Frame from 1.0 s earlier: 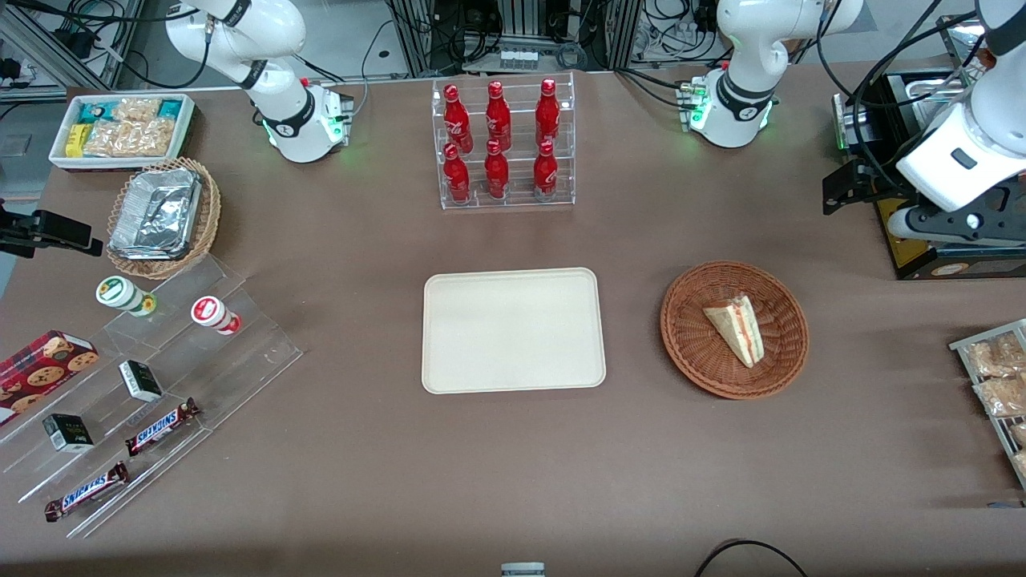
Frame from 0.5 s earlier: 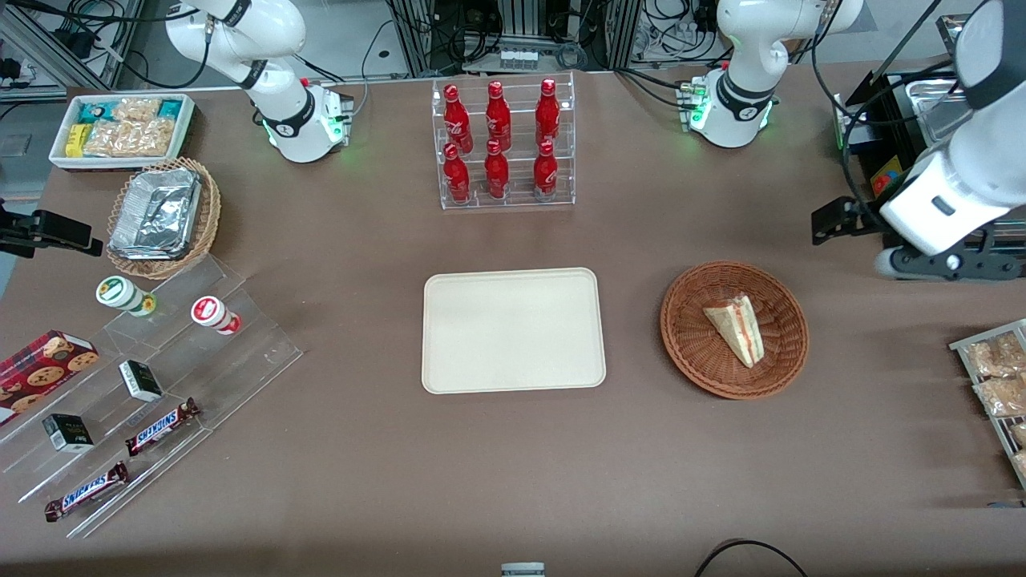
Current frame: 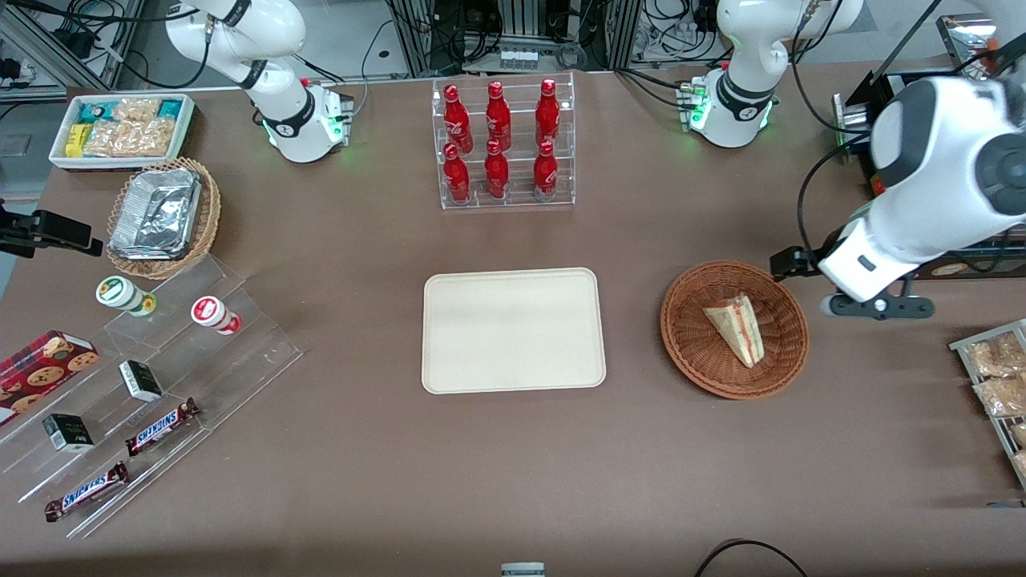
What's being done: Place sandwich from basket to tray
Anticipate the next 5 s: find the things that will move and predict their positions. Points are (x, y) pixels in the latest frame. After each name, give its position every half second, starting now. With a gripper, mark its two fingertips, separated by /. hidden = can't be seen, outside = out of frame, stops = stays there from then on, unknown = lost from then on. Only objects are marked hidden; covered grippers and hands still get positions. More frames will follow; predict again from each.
wedge sandwich: (736, 329) (736, 329) (736, 329) (736, 329) (736, 329) (736, 329) (740, 332) (719, 339) (637, 340) (558, 339) (525, 334)
gripper: (777, 277)/(833, 278) (752, 293)/(799, 290) (748, 317)/(781, 293) (740, 320)/(769, 294) (730, 323)/(759, 297) (724, 322)/(753, 297) (733, 318)/(746, 309) (733, 322)/(740, 319) (641, 317)/(649, 316) (553, 318)/(560, 317) (518, 311)/(525, 310)

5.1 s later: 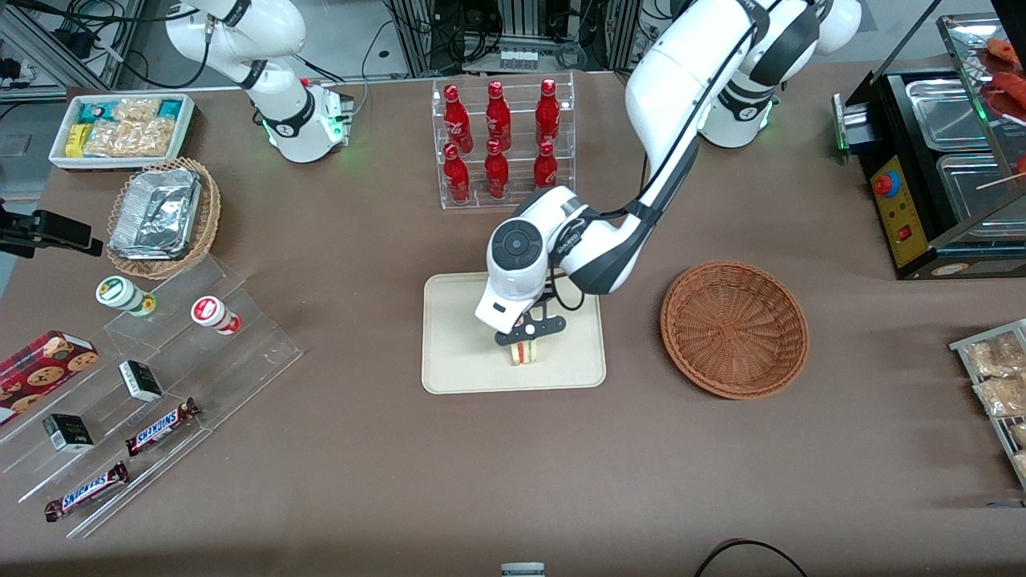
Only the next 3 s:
gripper: (516, 312)/(523, 310) (509, 316)/(525, 312) (494, 320)/(538, 308) (539, 333)/(589, 323) (631, 355)/(686, 348) (648, 350)/(704, 345) (705, 348)/(762, 342)

